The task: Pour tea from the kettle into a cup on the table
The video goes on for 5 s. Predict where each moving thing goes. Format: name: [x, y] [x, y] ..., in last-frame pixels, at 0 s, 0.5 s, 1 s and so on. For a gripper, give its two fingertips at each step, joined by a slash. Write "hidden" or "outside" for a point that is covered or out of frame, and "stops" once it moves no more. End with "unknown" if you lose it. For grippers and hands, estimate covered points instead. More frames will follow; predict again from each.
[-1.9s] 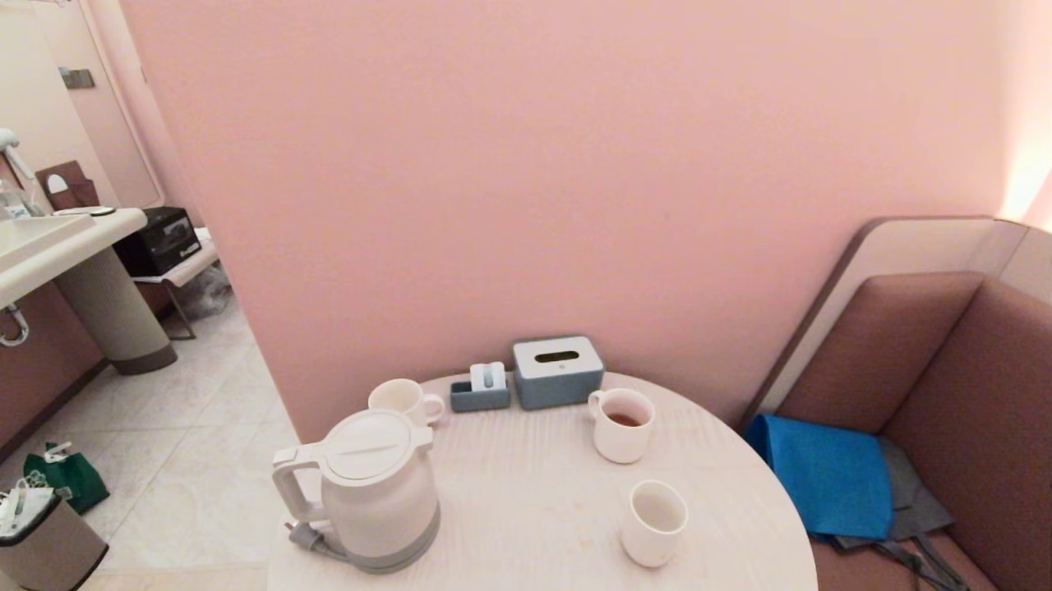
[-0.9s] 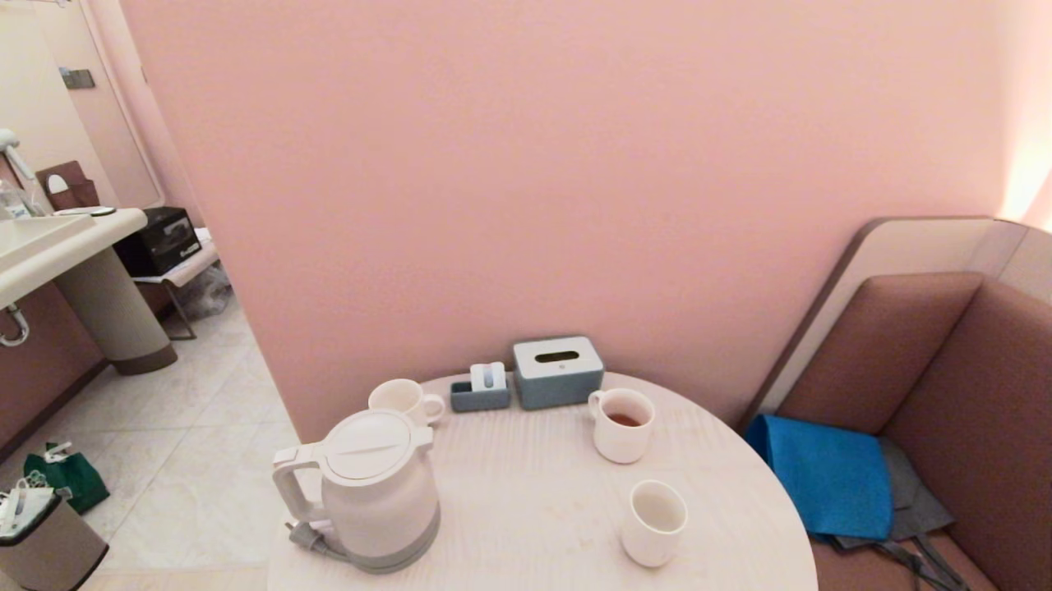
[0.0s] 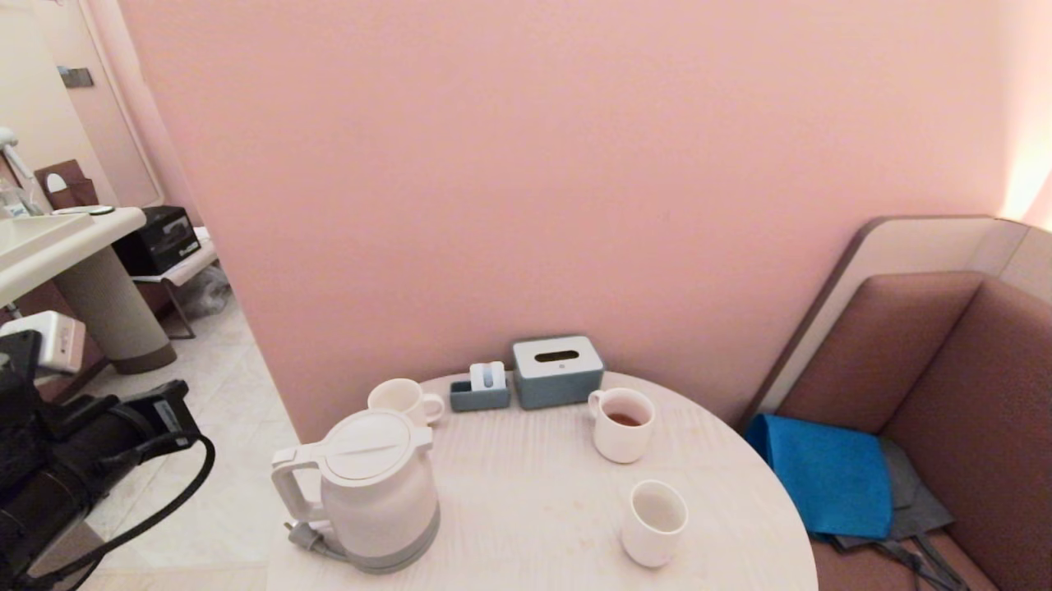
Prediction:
robot's left gripper: [180, 374]/[184, 374] [223, 450]/[227, 450] [255, 470]/[258, 470] [262, 484]/[265, 484] [264, 493]/[267, 492] [252, 512]/[281, 510] [238, 500]/[298, 497] [235, 520]/[306, 514] [236, 512]/[310, 505] [243, 489]/[316, 482] [251, 478]/[323, 472]

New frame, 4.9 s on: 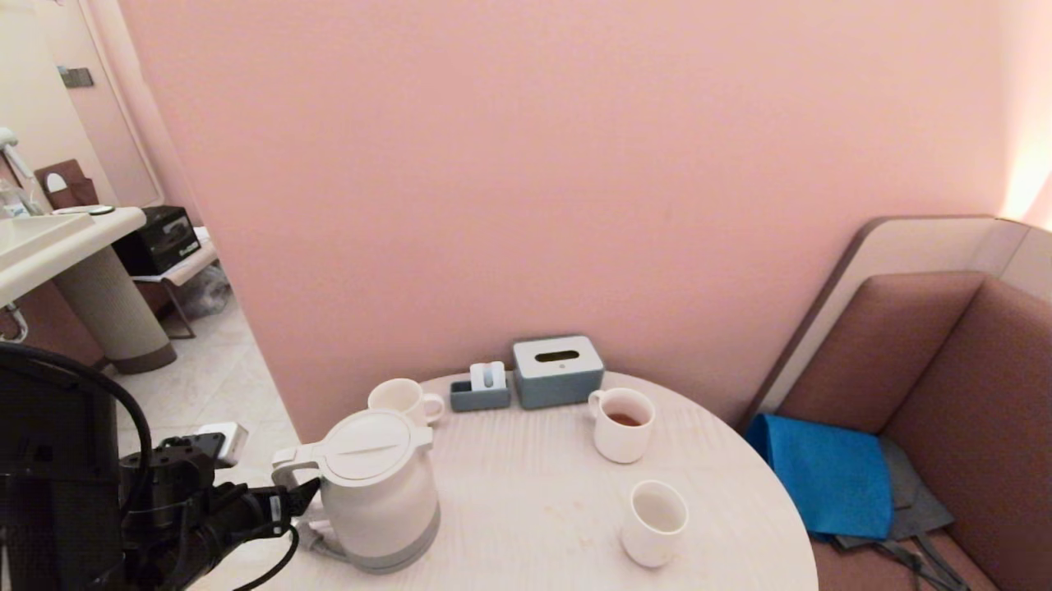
white electric kettle: [371, 488] [371, 488] [372, 487] [373, 486] [373, 486] [370, 484] [366, 481] [369, 475] [372, 456] [394, 436] [419, 419]
robot's left gripper: [248, 480]/[321, 474] [256, 469]/[327, 463] [260, 462]/[330, 456] [265, 453]/[333, 447] [268, 450]/[334, 444] [290, 444]/[314, 442] [295, 445]/[307, 444] [302, 421]/[316, 420] [301, 410]/[315, 410] [319, 385]/[333, 384] [345, 356]/[360, 357]

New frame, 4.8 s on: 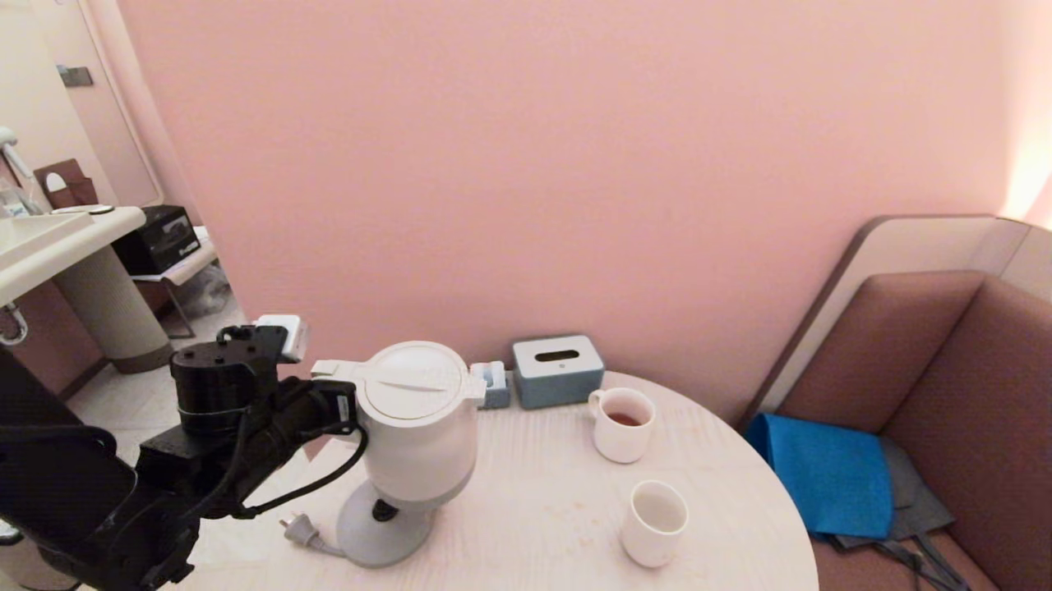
white electric kettle: [411, 424] [432, 413] [457, 402] [503, 410] [541, 428] [552, 437] [560, 448] [567, 450] [577, 435] stops
robot's left gripper: [338, 366]/[352, 366] [355, 350]/[370, 351] [379, 339]/[394, 340] [424, 339]/[439, 341] [463, 348]/[478, 350] [489, 350]/[504, 355] [500, 361]/[514, 367] [516, 354]/[529, 361] [529, 345]/[542, 353] [536, 342]/[547, 351] [540, 340]/[551, 349]

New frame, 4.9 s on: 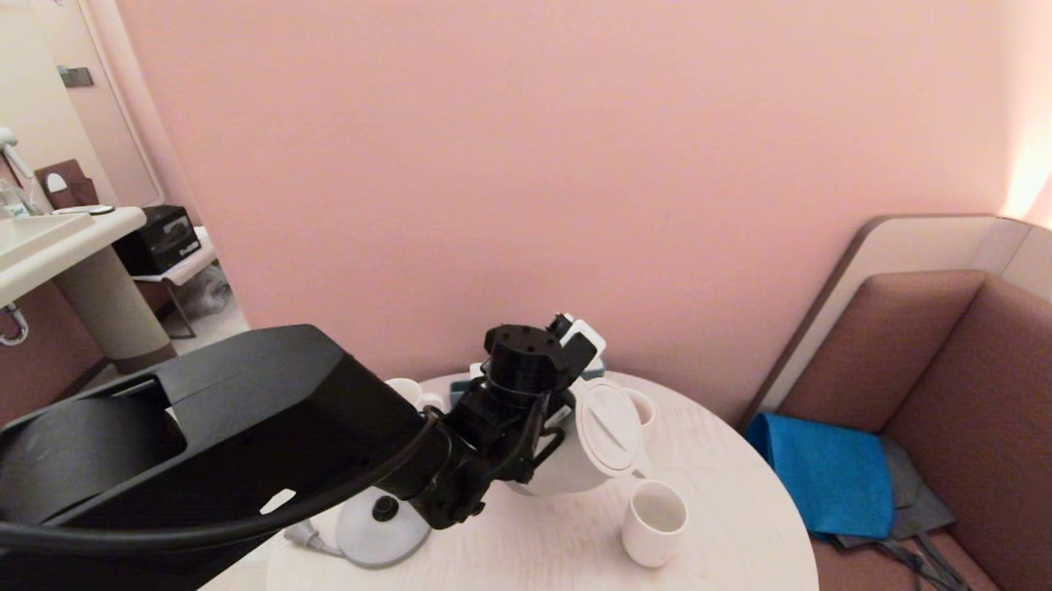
white electric kettle: [570, 433] [576, 430] [581, 426] [584, 422] [587, 418] [590, 411] stops
robot's left gripper: [539, 340]/[550, 349] [553, 326]/[563, 337] [564, 326]/[574, 337] [566, 322]/[575, 333] [571, 310]/[579, 321] [578, 306]/[585, 318] [581, 298]/[588, 310] stops

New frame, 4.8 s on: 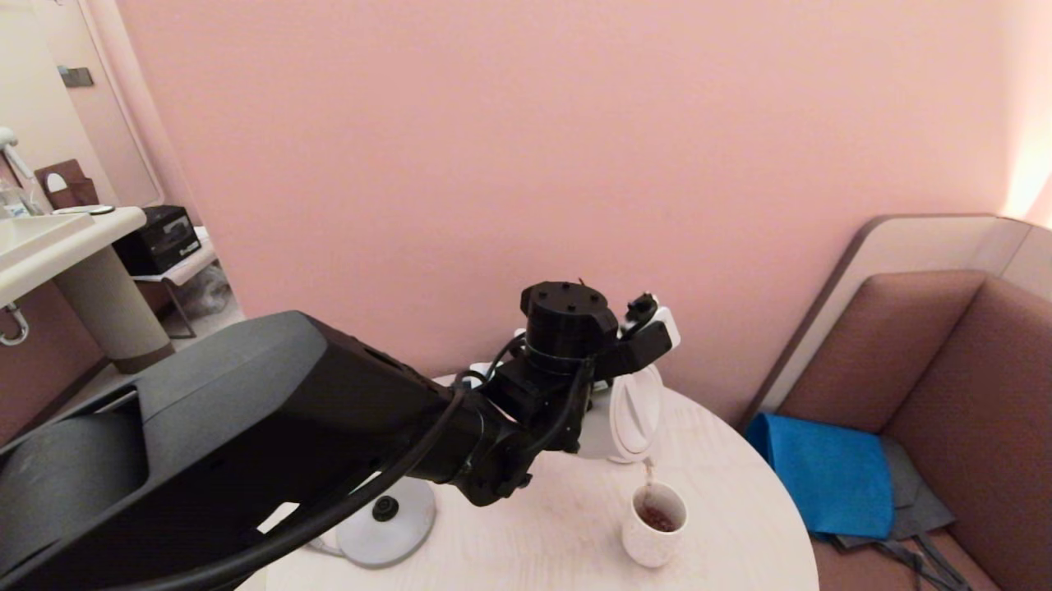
white electric kettle: [597, 407] [592, 413] [580, 422] [565, 417] [526, 401] [475, 405] [406, 396] [368, 415] [363, 443] [365, 471] [369, 477]
robot's left gripper: [587, 295]/[594, 307] [582, 303]/[588, 315] [556, 318]/[565, 329] [522, 323]/[534, 331] [460, 323]/[474, 328] [391, 346]/[406, 345] [319, 352]/[335, 349] [279, 377]/[294, 375] [273, 425]/[288, 422] [281, 448]/[296, 445] [289, 445]/[303, 442]

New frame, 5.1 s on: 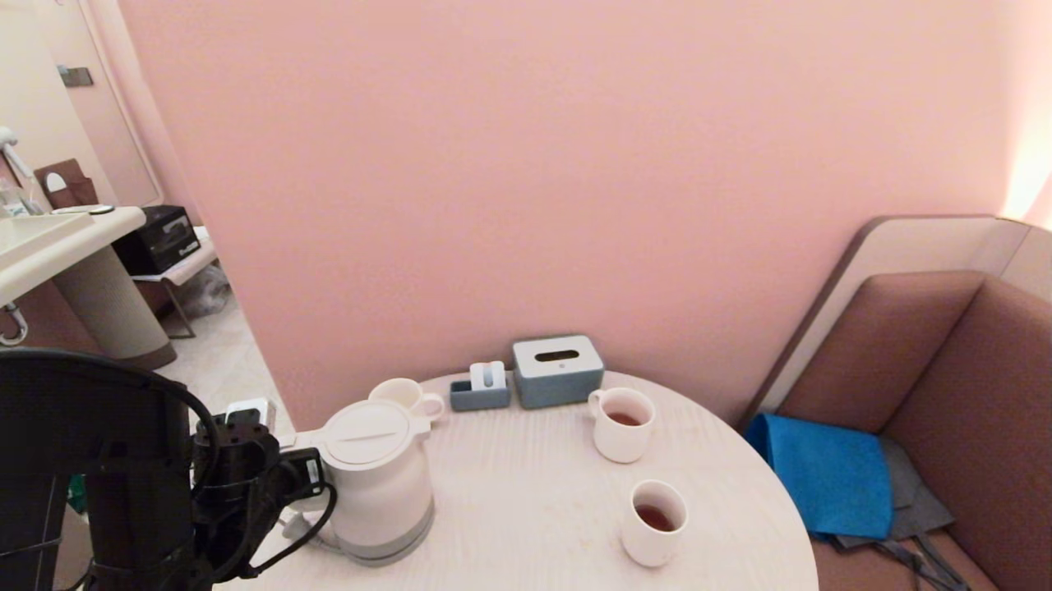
robot's left gripper: [290, 443]/[304, 440] [289, 450]/[304, 447] [267, 456]/[320, 446] [247, 481]/[318, 470] [225, 487]/[306, 474] [241, 475]/[281, 469] [242, 437]/[245, 437] [201, 405]/[205, 405] [40, 472]/[46, 473] outside outside

